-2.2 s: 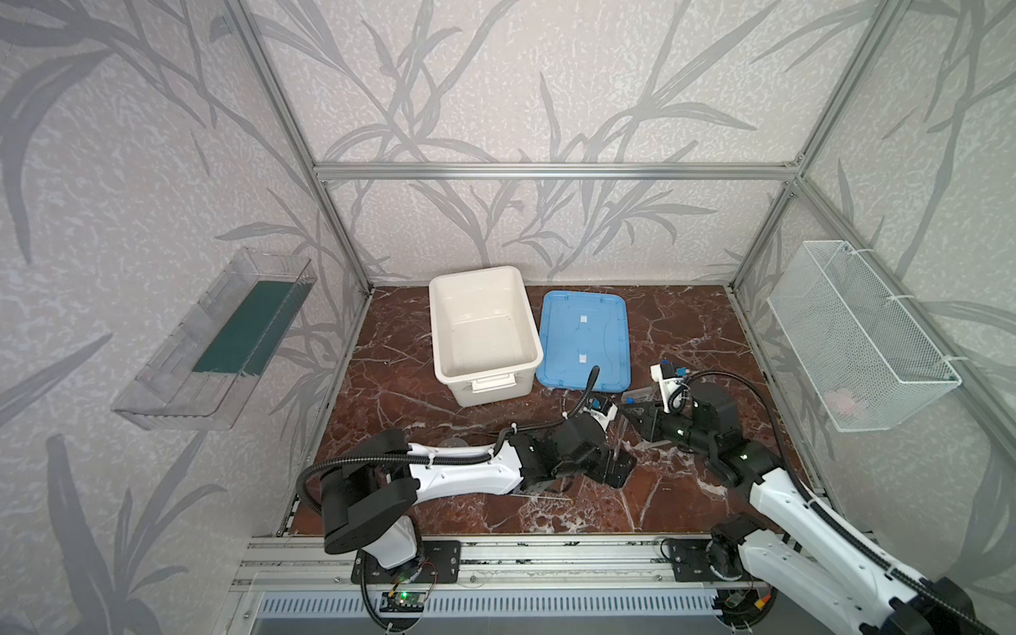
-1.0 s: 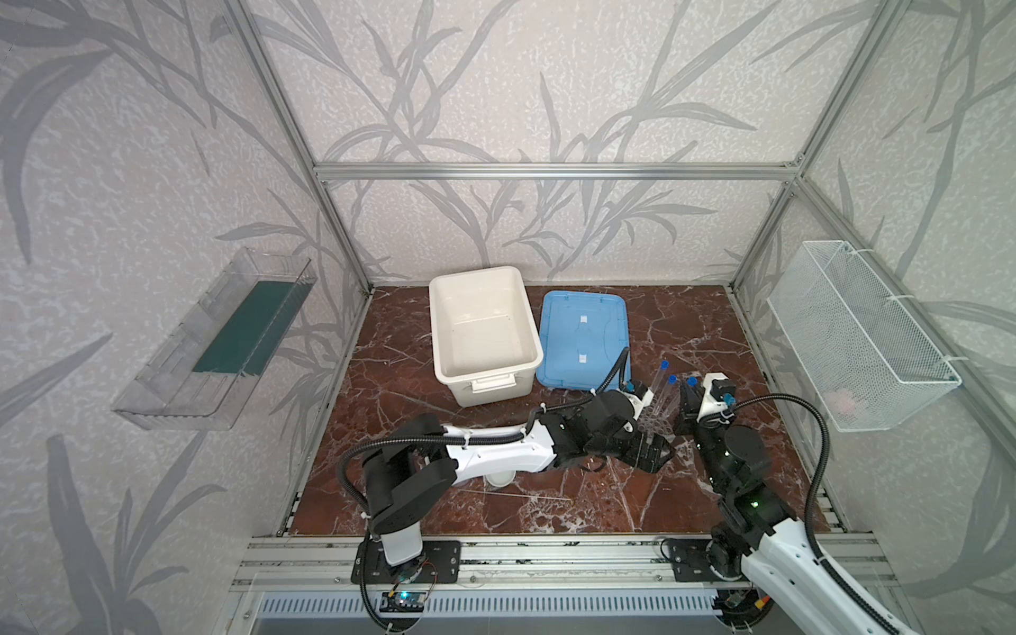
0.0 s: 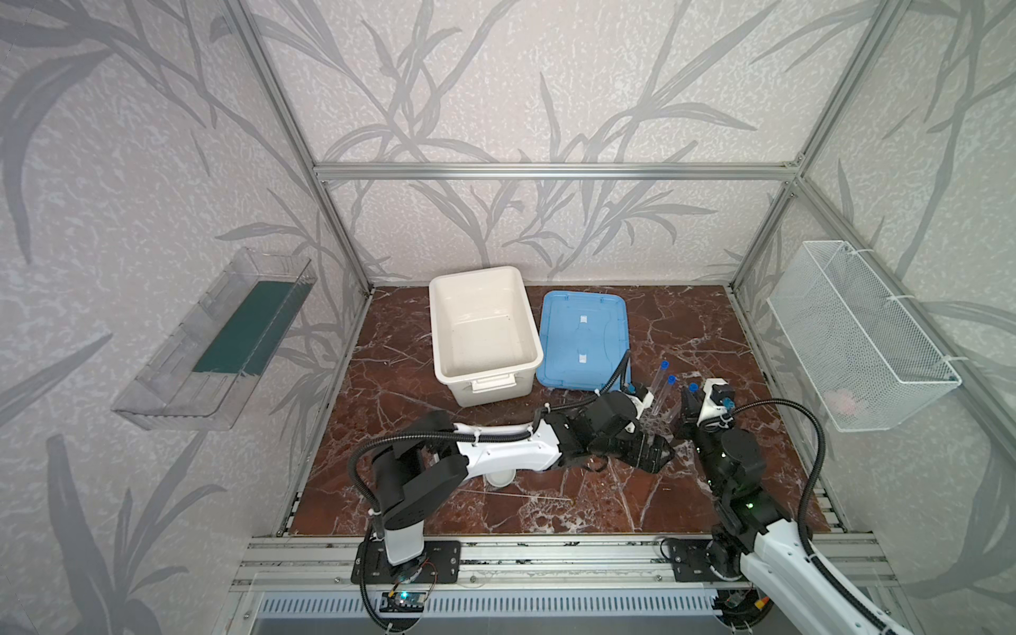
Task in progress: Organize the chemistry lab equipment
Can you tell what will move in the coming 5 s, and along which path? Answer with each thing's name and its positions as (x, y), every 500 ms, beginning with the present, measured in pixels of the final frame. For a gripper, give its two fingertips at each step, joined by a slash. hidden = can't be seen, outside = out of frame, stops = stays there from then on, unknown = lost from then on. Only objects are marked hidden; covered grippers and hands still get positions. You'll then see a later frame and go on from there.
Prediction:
left gripper: (660, 468)/(675, 449) (660, 468)/(673, 449) (655, 466)/(667, 446) (644, 462)/(655, 441) (629, 444)/(640, 419) (603, 402)/(614, 371) (533, 356)/(536, 324) (468, 337)/(468, 314) (440, 343)/(451, 337) (438, 343)/(449, 338) (433, 346)/(443, 340)
right gripper: (683, 398)/(691, 391) (681, 398)/(691, 391) (676, 405)/(687, 396) (674, 406)/(689, 399) (673, 403)/(684, 391) (672, 396)/(670, 367) (629, 398)/(617, 365) (590, 405)/(575, 375) stops

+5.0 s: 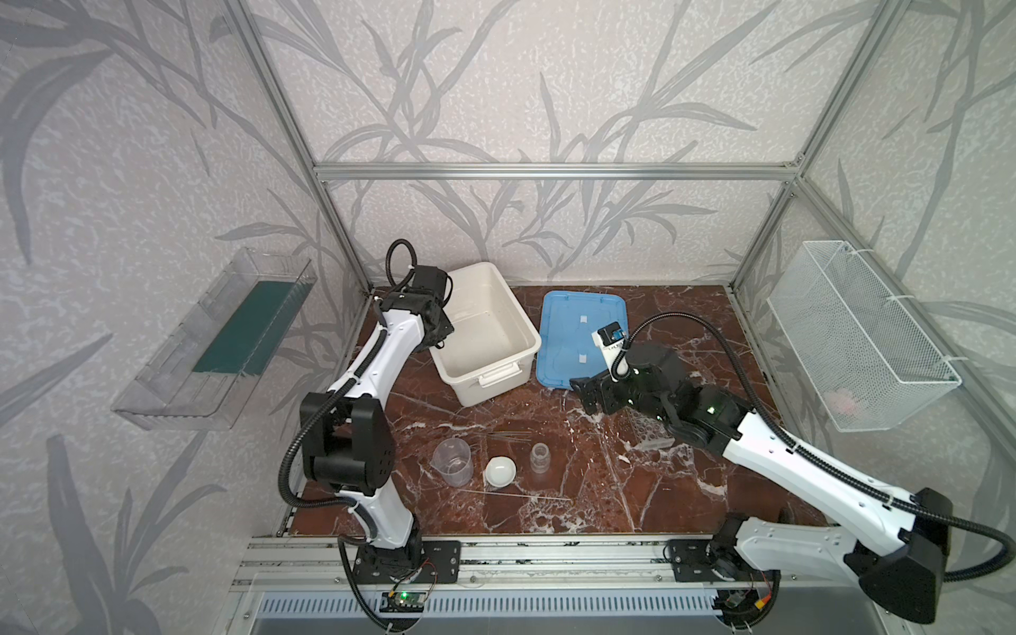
white plastic bin: (479, 333) (472, 333) (461, 333) (456, 343) (456, 346) (459, 342) (466, 332) stops
left gripper: (433, 346)/(443, 340) (430, 355)/(439, 347) (428, 367)/(436, 357) (437, 389)/(443, 378) (449, 394)/(456, 383) (479, 391)/(484, 380) (509, 368)/(512, 356) (544, 370)/(547, 344) (517, 415)/(516, 384) (490, 455)/(494, 426) (449, 486)/(481, 453)
right gripper: (586, 411)/(571, 381) (573, 413)/(557, 385) (554, 412)/(539, 385) (532, 391)/(518, 368) (540, 392)/(527, 371) (559, 398)/(546, 373) (572, 401)/(560, 375) (588, 411)/(574, 382) (595, 423)/(581, 396) (596, 428)/(578, 402) (599, 433)/(582, 406)

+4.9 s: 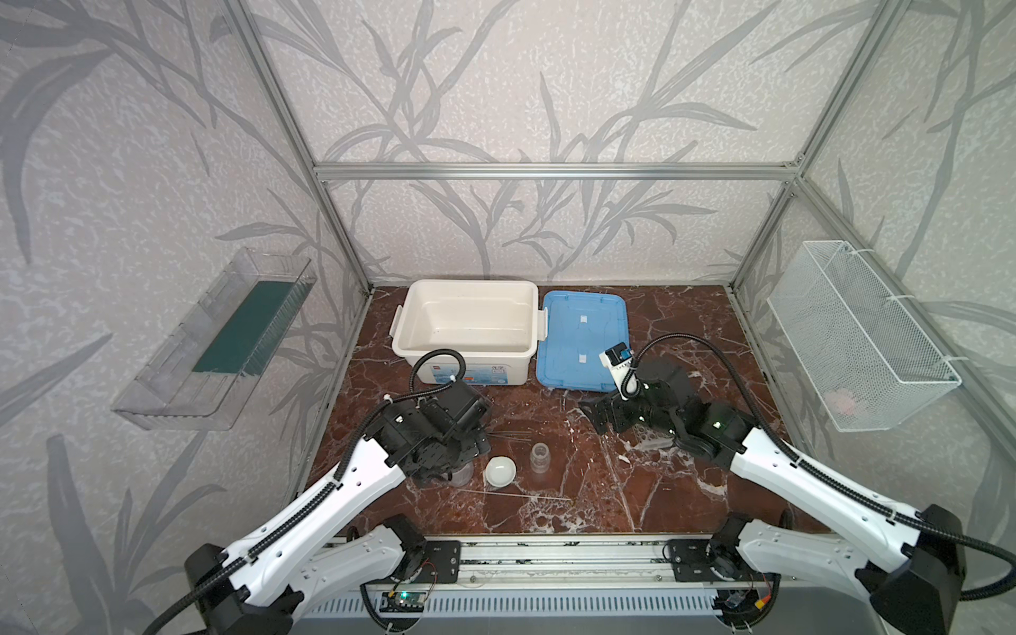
large clear beaker: (452, 460) (452, 460) (452, 460) (452, 461) (448, 450) (442, 419) hidden hidden hidden hidden hidden
left gripper: (452, 483)/(483, 449) (434, 502)/(471, 471) (437, 503)/(466, 474) (436, 498)/(463, 472) (434, 479)/(458, 456) (433, 446)/(455, 422) (438, 368)/(461, 339) (432, 332)/(461, 301) (435, 331)/(465, 303) (442, 334)/(472, 309) (443, 340)/(477, 311)
right gripper: (599, 433)/(581, 406) (602, 430)/(584, 403) (602, 430)/(585, 403) (603, 430)/(586, 403) (598, 426)/(581, 399) (583, 415)/(567, 387) (549, 386)/(533, 359) (526, 364)/(511, 337) stops

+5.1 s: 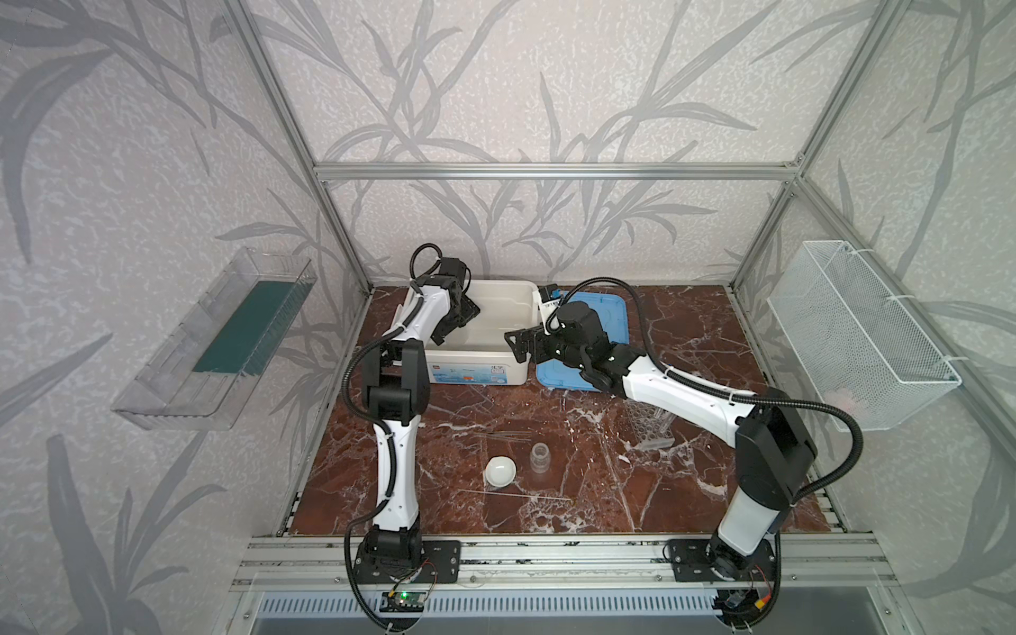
left gripper: (443, 341)/(478, 311) (437, 333)/(475, 300) (444, 306)/(466, 278) (481, 315)/(473, 285) (543, 378)/(546, 348) (543, 454)/(557, 425) (545, 469)/(565, 447) (536, 471)/(558, 459) stops
right gripper: (519, 360)/(505, 333) (519, 360)/(505, 333) (533, 369)/(519, 342) (569, 401)/(553, 373) (607, 443)/(586, 416) (619, 457)/(600, 432) stops

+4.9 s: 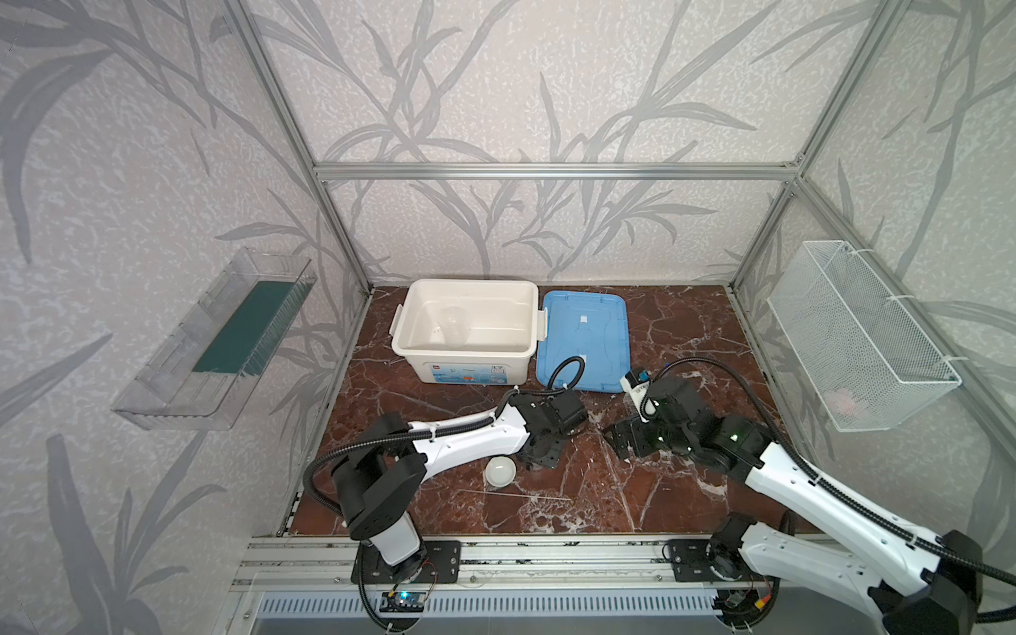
left gripper: (530, 467)/(554, 462) (530, 467)/(554, 462) (530, 468)/(552, 464) (532, 470)/(551, 467) (535, 429)/(552, 425) (499, 372)/(518, 368) (483, 343)/(502, 338) (496, 354)/(515, 348) (489, 359)/(508, 352) (463, 362)/(482, 357) (449, 360)/(468, 355)
right gripper: (621, 457)/(602, 432) (621, 457)/(602, 432) (621, 457)/(603, 432) (622, 457)/(605, 432) (618, 446)/(599, 418) (585, 410)/(567, 383) (562, 389)/(545, 362) (555, 389)/(538, 363) (552, 389)/(535, 364) (525, 395)/(508, 372) (494, 409)/(475, 388)

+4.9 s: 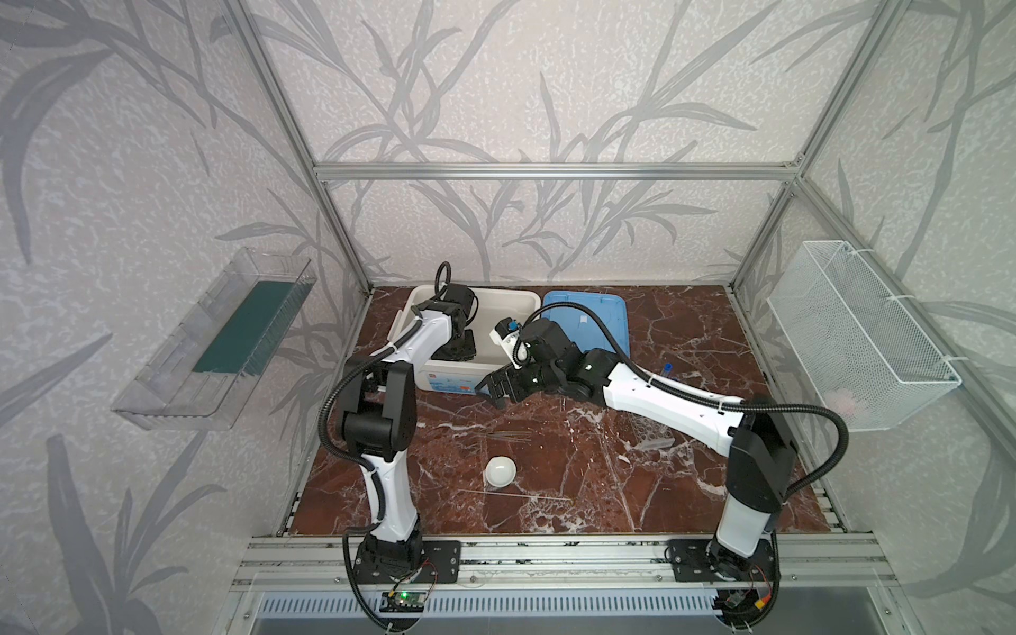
left gripper: (452, 360)/(472, 356) (437, 359)/(456, 354) (434, 361)/(454, 356) (432, 361)/(456, 355) (441, 353)/(464, 340) (479, 337)/(484, 309) (505, 387)/(507, 354) (515, 464)/(525, 434) (506, 477)/(525, 459) (498, 483)/(522, 474) (494, 484)/(518, 478)
right gripper: (494, 408)/(475, 387) (494, 411)/(477, 390) (496, 410)/(480, 390) (499, 408)/(484, 387) (515, 409)/(498, 387) (550, 423)/(530, 396) (577, 451)/(557, 425) (594, 479)/(574, 455) stops

